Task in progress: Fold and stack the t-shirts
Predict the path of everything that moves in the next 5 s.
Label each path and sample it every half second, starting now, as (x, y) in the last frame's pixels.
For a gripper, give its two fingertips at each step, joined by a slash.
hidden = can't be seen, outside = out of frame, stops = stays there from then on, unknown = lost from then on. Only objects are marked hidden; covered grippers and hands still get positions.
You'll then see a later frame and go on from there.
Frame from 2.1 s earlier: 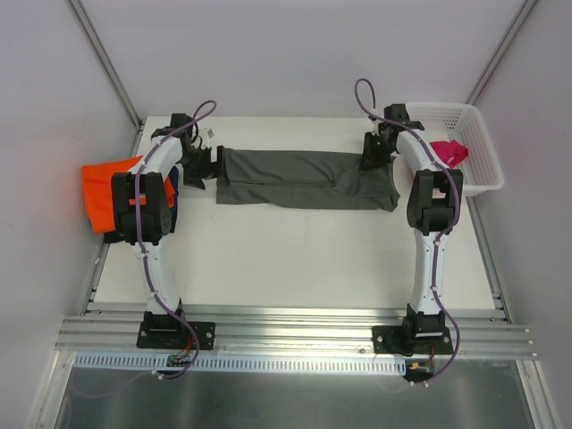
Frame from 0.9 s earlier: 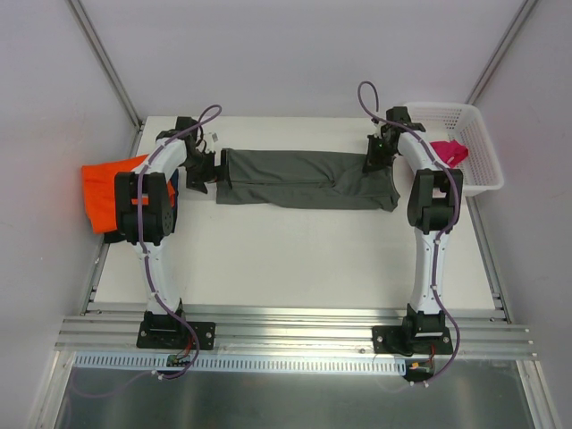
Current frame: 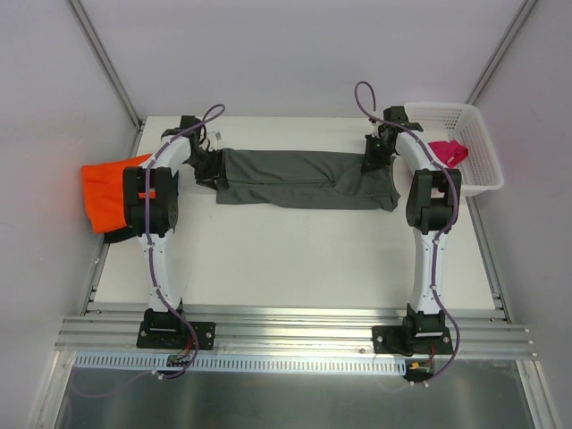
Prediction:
robot's left gripper: (218, 188)/(228, 186) (220, 193)/(225, 192) (219, 190)/(222, 189) (215, 190)/(224, 189) (217, 190)/(223, 189) (218, 190)/(224, 189) (222, 192)/(223, 192) (222, 191)/(223, 191) (223, 183)/(224, 183) (221, 172)/(222, 172) (221, 179)/(222, 179)

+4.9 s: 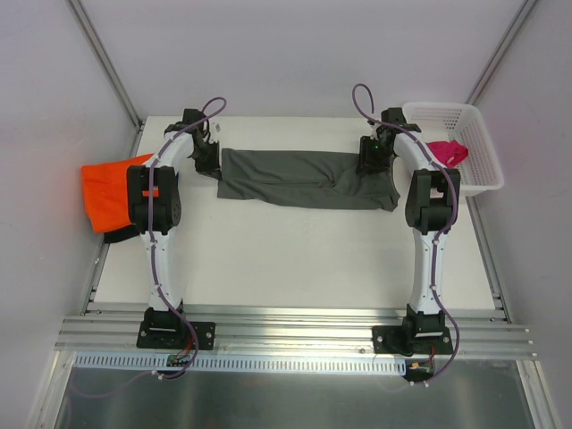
robot's left gripper: (221, 178)/(222, 178) (221, 179)/(222, 179) (221, 179)/(222, 179) (217, 173)/(218, 173) (221, 161)/(222, 161) (217, 172)/(231, 171) (224, 176)/(228, 176) (224, 175)/(224, 175) (222, 165)/(222, 165) (219, 162)/(219, 162) (205, 169)/(231, 169)
robot's right gripper: (357, 173)/(367, 174) (363, 173)/(363, 173) (379, 166)/(379, 166) (377, 166)/(377, 166) (374, 166)/(374, 166) (373, 165)/(373, 165) (373, 165)/(373, 165) (373, 165)/(373, 165) (373, 162)/(373, 162) (372, 161)/(372, 161) (363, 162)/(384, 164)

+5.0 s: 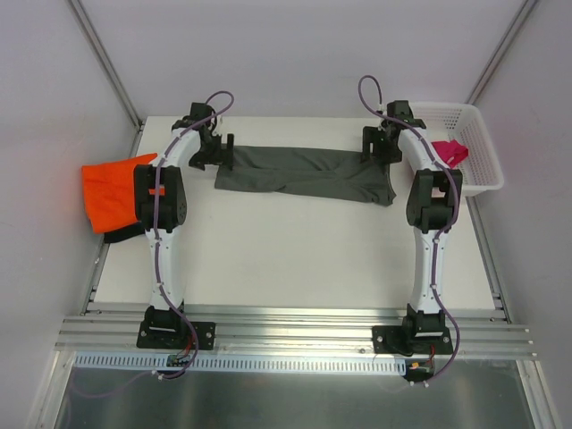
dark grey t-shirt: (307, 173) (307, 173) (307, 173) (307, 183) (307, 208) (307, 214) (307, 214) (307, 214) (307, 214) (304, 210) (299, 206)
robot's left gripper: (205, 168)/(232, 168) (211, 158)/(233, 159) (235, 173)/(254, 177) (236, 190)/(255, 192) (232, 231)/(252, 232) (228, 225)/(250, 227) (229, 187)/(250, 190) (228, 191)/(249, 194) (226, 209)/(247, 211) (222, 221)/(244, 223) (230, 239)/(252, 242)
robot's right gripper: (363, 162)/(383, 163) (355, 148)/(376, 151) (336, 167)/(353, 177) (339, 173)/(353, 184) (343, 200)/(360, 212) (344, 190)/(362, 201) (341, 203)/(359, 213) (352, 202)/(371, 213) (352, 203)/(371, 214) (349, 186)/(367, 197) (334, 158)/(350, 169)

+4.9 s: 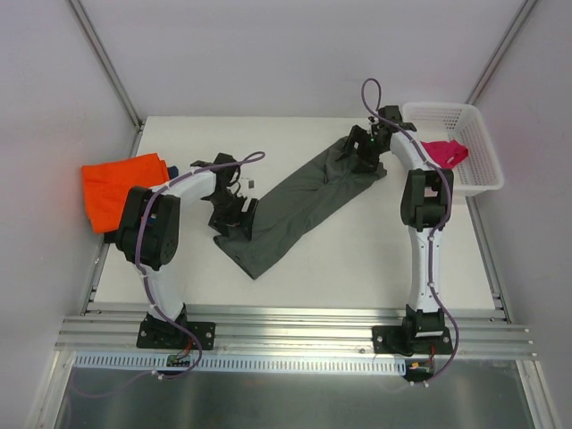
robot's left gripper: (229, 236)/(250, 239) (240, 253)/(261, 258) (239, 237)/(260, 244) (232, 228)/(254, 231) (232, 235)/(253, 236) (240, 250)/(261, 251) (259, 267)/(280, 270) (266, 272)/(290, 282) (246, 248)/(269, 251) (252, 258)/(271, 256) (260, 268)/(275, 264)
robot's right gripper: (337, 161)/(353, 171) (320, 145)/(334, 155) (317, 146)/(333, 154) (322, 152)/(341, 160) (331, 166)/(348, 176) (327, 156)/(342, 167) (315, 149)/(330, 159) (313, 153)/(329, 162) (335, 224)/(354, 234) (321, 254)/(339, 264) (321, 263)/(340, 275)

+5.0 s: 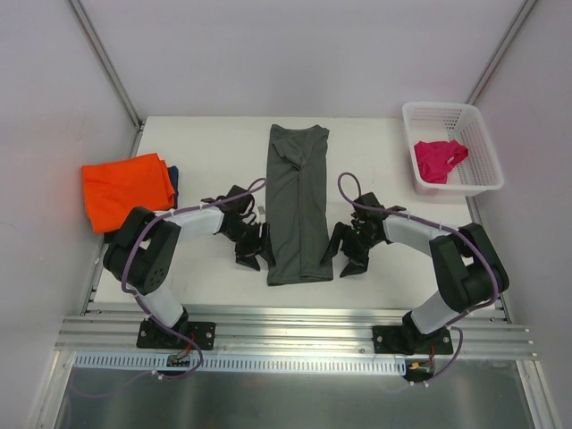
dark grey t-shirt: (299, 205) (299, 205) (299, 205) (299, 205) (299, 200) (297, 184) (299, 178) (299, 174) stops
robot's left gripper: (261, 268)/(275, 264) (269, 270)/(279, 268) (269, 273)/(277, 271) (275, 273)/(276, 273) (277, 265)/(277, 265) (267, 233)/(268, 233) (275, 201)/(276, 200) (274, 189)/(274, 189) (256, 185)/(278, 182) (241, 177)/(268, 176) (224, 170)/(252, 174)
robot's right gripper: (321, 263)/(340, 275) (315, 261)/(327, 268) (320, 272)/(331, 278) (322, 271)/(323, 272) (323, 257)/(323, 257) (329, 229)/(329, 229) (328, 197)/(328, 197) (323, 181)/(323, 181) (316, 180)/(330, 185) (314, 168)/(330, 173) (297, 187)/(312, 192)

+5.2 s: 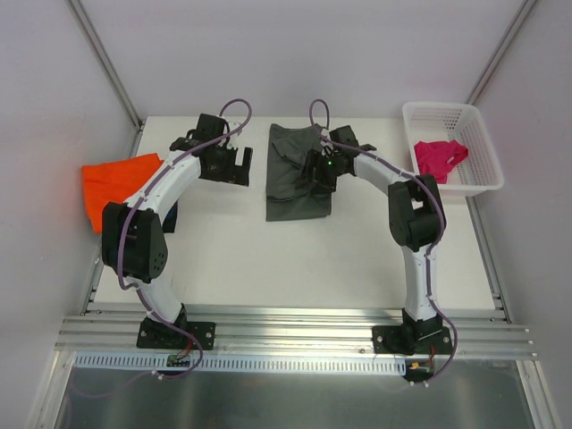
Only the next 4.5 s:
robot's left gripper: (219, 179)/(248, 184) (223, 182)/(252, 188) (225, 178)/(254, 185) (205, 174)/(236, 177) (197, 171)/(228, 173) (197, 176)/(228, 179) (207, 194)/(236, 194) (236, 219)/(256, 212) (253, 222)/(268, 212) (268, 220)/(280, 211)
robot's right gripper: (297, 187)/(311, 192) (293, 151)/(307, 156) (293, 171)/(306, 177) (280, 187)/(294, 192) (279, 195)/(293, 201) (274, 167)/(288, 171) (290, 159)/(305, 162) (323, 196)/(338, 201) (324, 204)/(336, 213) (322, 206)/(331, 214)

